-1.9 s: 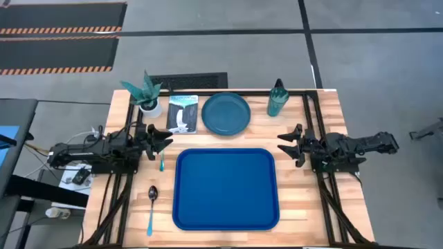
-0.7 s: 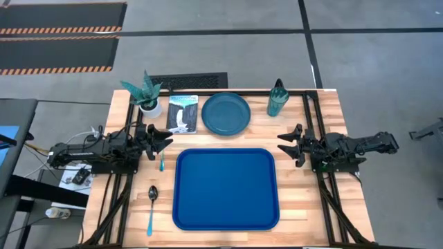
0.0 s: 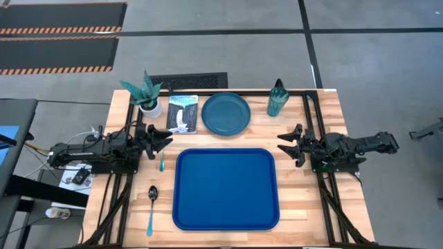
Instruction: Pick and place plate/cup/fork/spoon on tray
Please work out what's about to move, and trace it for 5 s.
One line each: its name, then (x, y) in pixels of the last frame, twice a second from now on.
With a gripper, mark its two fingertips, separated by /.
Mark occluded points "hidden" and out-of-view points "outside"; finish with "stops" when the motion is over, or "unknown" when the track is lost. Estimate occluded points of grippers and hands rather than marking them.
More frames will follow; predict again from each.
translucent teal cup: (277, 102) (277, 102) (277, 102) (277, 102) (277, 102) (277, 102) (277, 102) (277, 101) (273, 100) (266, 104) (258, 113)
robot's left gripper: (173, 133)/(173, 139) (170, 127)/(170, 130) (169, 125)/(168, 125) (169, 116)/(165, 114) (198, 113)/(202, 114) (198, 107)/(204, 108) (197, 109)/(203, 110) (197, 108)/(203, 108) (196, 106)/(202, 107) (208, 97)/(214, 98) (225, 97)/(232, 101)
robot's right gripper: (278, 146)/(278, 137) (277, 143)/(279, 133) (279, 140)/(278, 135) (292, 121)/(288, 120) (289, 103)/(296, 102) (290, 99)/(300, 101) (283, 95)/(292, 97) (283, 97)/(290, 98) (282, 98)/(283, 98) (275, 100)/(275, 100) (263, 106)/(263, 106)

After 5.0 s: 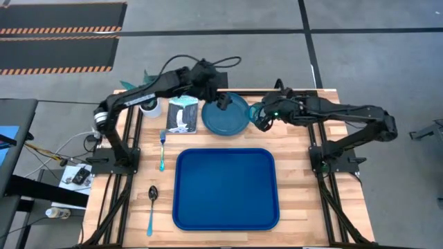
translucent teal cup: (258, 113) (252, 118) (247, 119) (243, 120) (241, 121) (225, 130) (200, 144) (192, 153) (212, 155) (237, 155) (242, 154)
robot's left gripper: (225, 97)/(232, 101) (232, 105)/(238, 111) (234, 107)/(240, 113) (234, 114)/(238, 119) (234, 117)/(235, 117) (232, 125)/(232, 125) (198, 133)/(198, 133) (186, 148)/(186, 149) (210, 142)/(210, 142) (234, 143)/(234, 143) (236, 143)/(236, 143)
robot's right gripper: (263, 106)/(263, 106) (256, 107)/(256, 107) (249, 109)/(249, 109) (248, 111)/(248, 110) (244, 113)/(245, 112) (245, 117)/(249, 108) (270, 111)/(274, 102) (283, 114)/(287, 106) (284, 115)/(287, 107) stops

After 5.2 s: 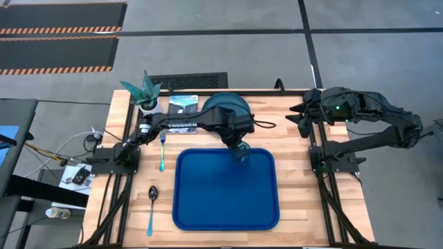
translucent teal cup: (242, 154) (243, 152) (244, 151) (244, 151) (244, 151) (245, 152) (248, 152) (255, 152) stops
robot's left gripper: (236, 143)/(236, 143) (236, 143)/(236, 143) (237, 141)/(241, 148) (223, 133)/(228, 142) (208, 145)/(208, 145) (231, 153)/(231, 153) (240, 159)/(240, 159) (246, 159)/(246, 159) (238, 153)/(238, 153) (213, 122)/(217, 123) (199, 112)/(209, 114)

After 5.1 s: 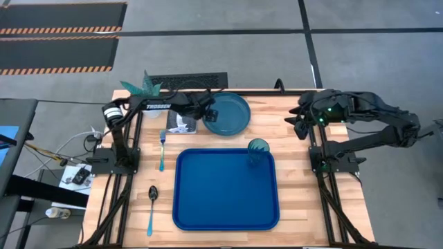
round teal plate: (226, 113) (228, 113) (233, 120) (232, 114) (225, 119) (212, 137) (207, 159) (213, 186) (218, 193) (224, 195) (228, 197)
robot's left gripper: (199, 115)/(210, 117) (204, 119)/(208, 120) (211, 121)/(211, 121) (210, 110)/(210, 110) (203, 94)/(203, 94) (184, 107)/(184, 107) (180, 155)/(180, 155) (189, 172)/(189, 172) (202, 175)/(202, 175) (206, 178)/(206, 178) (208, 180)/(209, 180)

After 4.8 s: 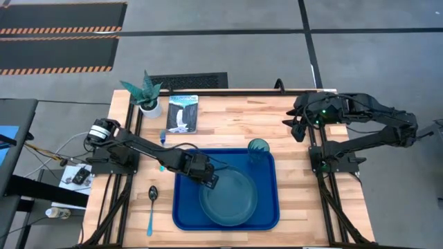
round teal plate: (228, 196) (230, 197) (230, 197) (230, 197) (230, 197) (234, 198) (239, 199) (242, 199) (244, 199) stops
robot's left gripper: (207, 180)/(207, 180) (208, 176)/(211, 177) (205, 168)/(211, 171) (192, 175)/(193, 175) (192, 177)/(192, 177) (196, 184)/(196, 184) (207, 189)/(207, 189) (216, 183)/(216, 183) (207, 180)/(207, 180) (211, 188)/(211, 188) (215, 188)/(215, 188)

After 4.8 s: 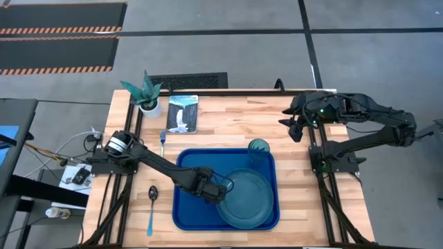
robot's left gripper: (212, 189)/(212, 189) (219, 187)/(219, 187) (218, 184)/(218, 184) (204, 174)/(205, 174) (167, 170)/(177, 176) (150, 178)/(160, 179) (154, 154)/(163, 153) (154, 139)/(163, 140) (158, 146)/(166, 147) (163, 148)/(165, 148) (167, 146)/(167, 146)
robot's right gripper: (279, 121)/(282, 113) (279, 121)/(282, 113) (278, 121)/(282, 112) (278, 121)/(282, 112) (277, 120)/(281, 112) (267, 118)/(272, 110) (266, 117)/(271, 110) stops

